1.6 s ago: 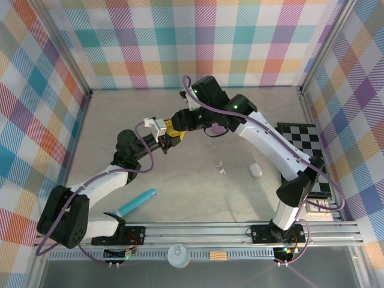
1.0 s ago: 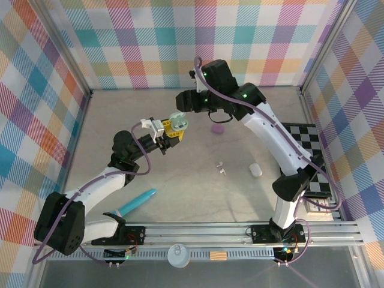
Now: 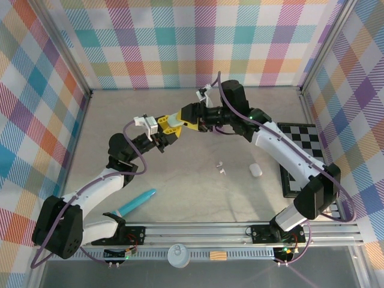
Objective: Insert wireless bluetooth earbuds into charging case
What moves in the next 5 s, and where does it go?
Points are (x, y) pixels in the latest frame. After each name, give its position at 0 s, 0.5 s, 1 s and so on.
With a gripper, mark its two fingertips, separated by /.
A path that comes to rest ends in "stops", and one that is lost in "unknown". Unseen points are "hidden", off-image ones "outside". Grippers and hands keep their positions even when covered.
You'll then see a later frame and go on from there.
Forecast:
mint green charging case: (175, 121) (186, 127) (198, 133) (204, 137) stops
robot's left gripper: (177, 120)/(181, 126) (175, 117)/(181, 127) (170, 129)/(184, 148) (180, 147)/(192, 165) (181, 148)/(193, 166) (182, 148)/(194, 166) (190, 148)/(201, 166) (192, 146)/(202, 165) (192, 146)/(203, 164) (192, 146)/(203, 164) (189, 141)/(202, 153)
robot's right gripper: (178, 115)/(184, 119) (177, 114)/(179, 117) (203, 117)/(205, 119) (205, 136)/(209, 138) (203, 132)/(210, 135) (221, 131)/(239, 132) (247, 168)/(267, 173) (241, 168)/(259, 172) (244, 168)/(259, 170) (248, 169)/(256, 170) (239, 161)/(246, 161)

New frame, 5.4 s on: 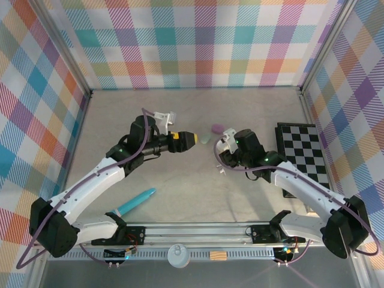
robot's left gripper: (183, 136)/(196, 139) (199, 155)/(205, 153) (205, 152)/(209, 150) (208, 151)/(209, 150) (206, 150)/(207, 151) (211, 146)/(211, 148) (210, 146)/(210, 148) (209, 149)/(209, 152) (209, 146)/(209, 149) (210, 143)/(210, 146) (210, 143)/(210, 146)
robot's right gripper: (225, 151)/(231, 146) (213, 150)/(219, 143) (212, 152)/(217, 145) (212, 152)/(217, 145) (215, 145)/(228, 132) (215, 139)/(223, 132) (216, 136)/(224, 130) (218, 134)/(224, 126) (218, 142)/(220, 136) (218, 142)/(218, 138) (218, 142)/(219, 140)

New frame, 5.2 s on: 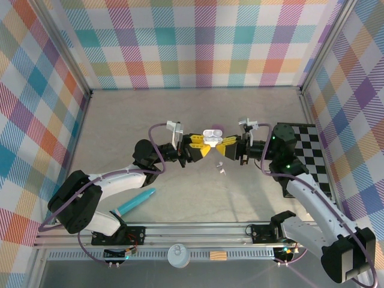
white charging case: (212, 138) (212, 142) (212, 141) (213, 140) (206, 136) (198, 143) (195, 153) (193, 156) stops
robot's left gripper: (210, 142)/(211, 147) (212, 144)/(212, 150) (212, 145)/(212, 150) (212, 145)/(212, 148) (204, 131)/(204, 134) (197, 147)/(197, 150) (194, 157)/(194, 160) (192, 159)/(193, 162) stops
robot's right gripper: (219, 142)/(219, 141) (219, 146)/(220, 144) (219, 146)/(219, 145) (218, 148)/(224, 138) (227, 148)/(239, 140) (232, 155)/(246, 155) (224, 157)/(233, 159) (219, 161)/(226, 163) (218, 166)/(225, 167) (220, 170)/(226, 171) (221, 171)/(225, 171)

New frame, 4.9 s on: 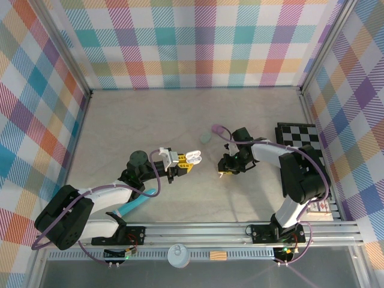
white charging case: (193, 157) (193, 157) (194, 157) (195, 157) (196, 154) (197, 151) (197, 150) (197, 147) (196, 149) (194, 152) (193, 154)
white earbud: (221, 174) (221, 174) hidden hidden (200, 148) (200, 149) (200, 149) (200, 149) (199, 150) (197, 153) (196, 155)
robot's left gripper: (192, 160)/(193, 163) (192, 160)/(193, 163) (192, 161)/(193, 164) (193, 161)/(193, 163) (195, 157)/(196, 160) (196, 154)/(197, 157) (196, 152)/(197, 155) (197, 151)/(197, 154) (195, 151)/(196, 153) (192, 155)/(193, 158) (191, 158)/(192, 160)
robot's right gripper: (221, 170)/(225, 171) (221, 171)/(225, 171) (221, 165)/(224, 165) (217, 148)/(220, 146) (206, 145)/(209, 141) (204, 143)/(206, 139) (203, 143)/(206, 139) (202, 148)/(205, 141) (215, 140)/(225, 129) (226, 143)/(236, 144) (214, 153)/(221, 155)

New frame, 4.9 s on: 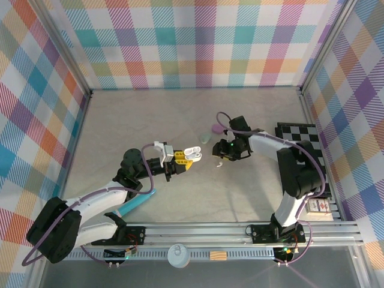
robot's right gripper: (216, 153)/(223, 155) (213, 156)/(219, 158) (215, 162)/(221, 163) (212, 156)/(218, 157) (216, 162)/(222, 163) (222, 168)/(228, 168) (227, 162)/(237, 166) (223, 161)/(231, 166) (222, 165)/(228, 169) stops

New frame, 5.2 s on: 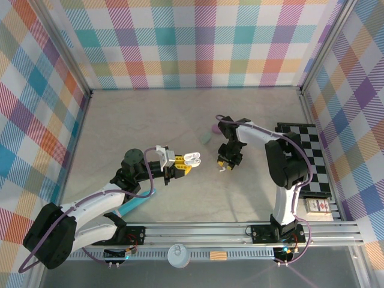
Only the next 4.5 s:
white earbud: (223, 169) (223, 170) (222, 170) (221, 169) (219, 168) (217, 174) (216, 174) (217, 174) (217, 174) (218, 168)
robot's right gripper: (224, 164)/(229, 166) (224, 166)/(229, 168) (224, 166)/(229, 168) (226, 165)/(229, 166) (221, 161)/(223, 161) (216, 171)/(221, 169) (212, 163)/(222, 164) (218, 170)/(224, 171) (218, 171)/(222, 172) (219, 166)/(223, 166)

